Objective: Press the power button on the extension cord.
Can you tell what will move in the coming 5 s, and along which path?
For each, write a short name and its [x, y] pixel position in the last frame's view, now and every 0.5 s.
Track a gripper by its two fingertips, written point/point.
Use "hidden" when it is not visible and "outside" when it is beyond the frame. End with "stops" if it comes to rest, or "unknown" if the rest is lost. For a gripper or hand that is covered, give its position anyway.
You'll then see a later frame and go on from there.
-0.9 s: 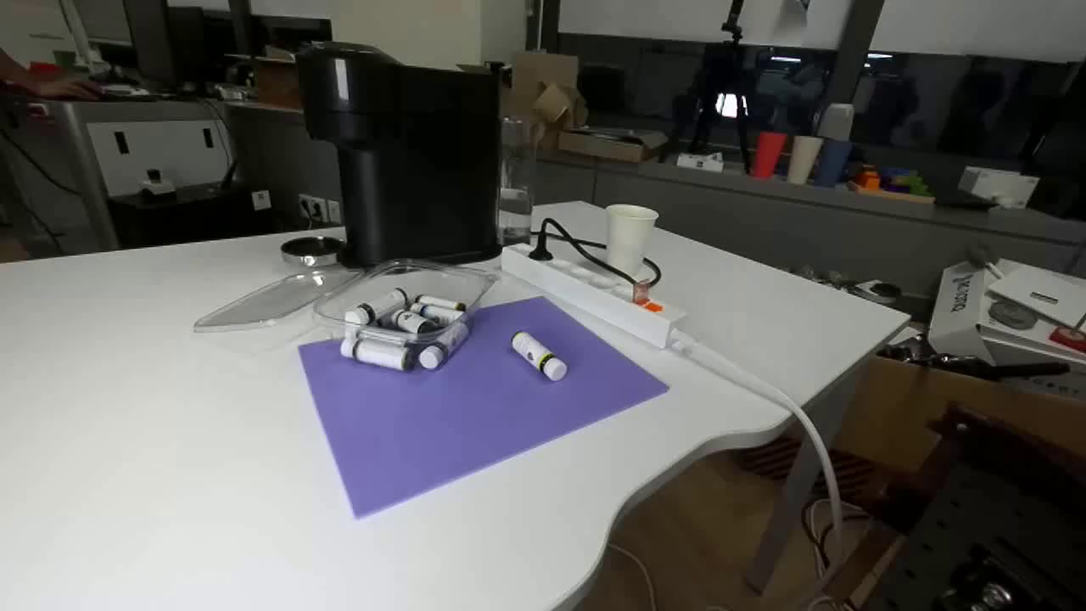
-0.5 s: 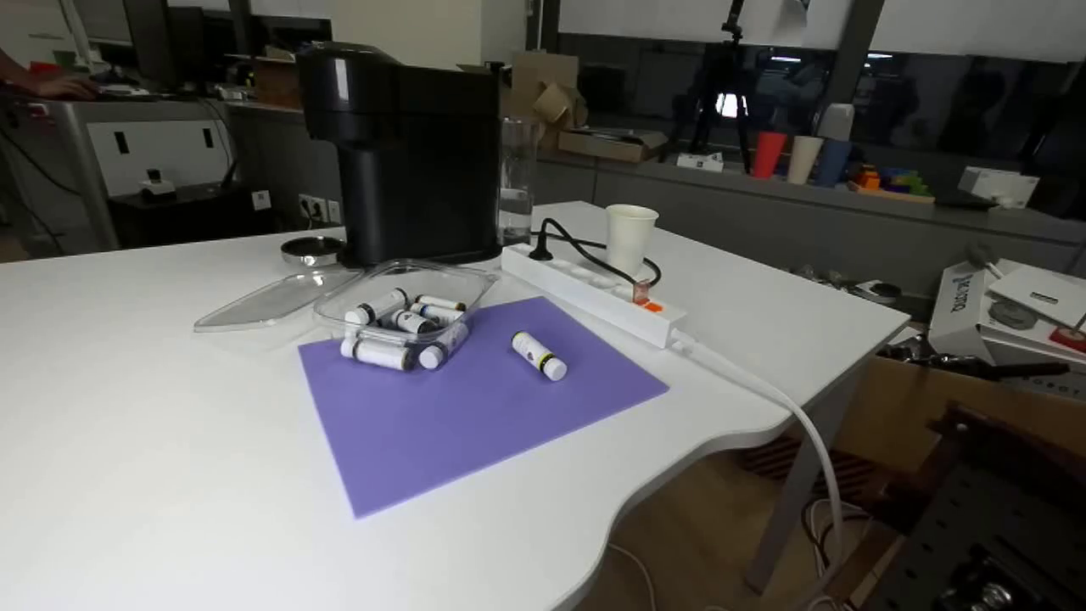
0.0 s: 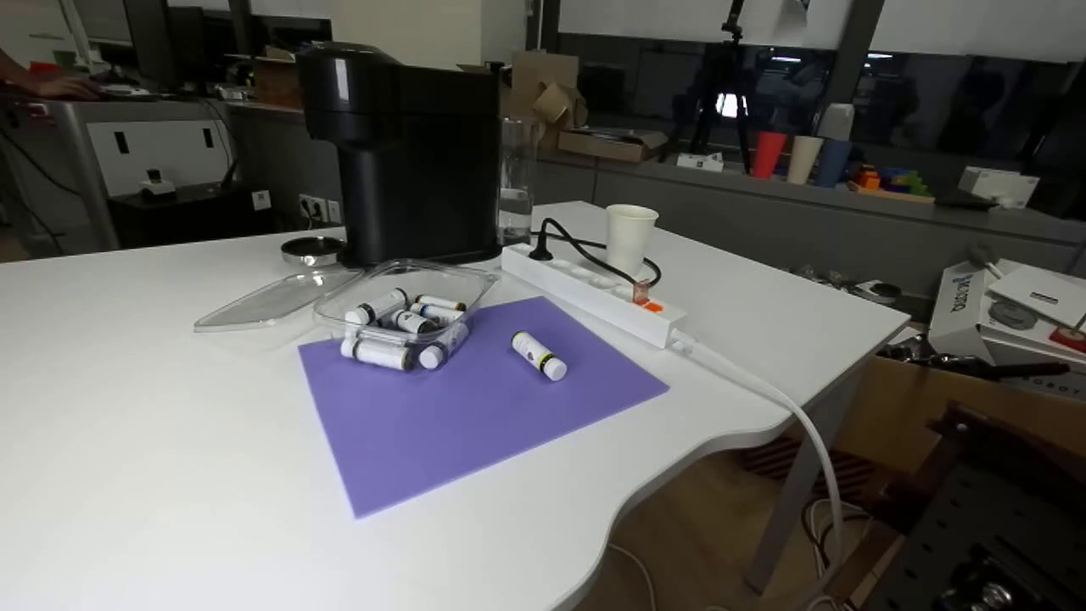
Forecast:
gripper: outside outside [733, 5]/outside [745, 83]/[687, 70] [746, 94]/[690, 87] [743, 139]/[693, 147] [695, 190]/[654, 203] [665, 249]/[649, 256] [656, 271]/[656, 271] [651, 272]/[650, 272] [644, 291]/[644, 291]

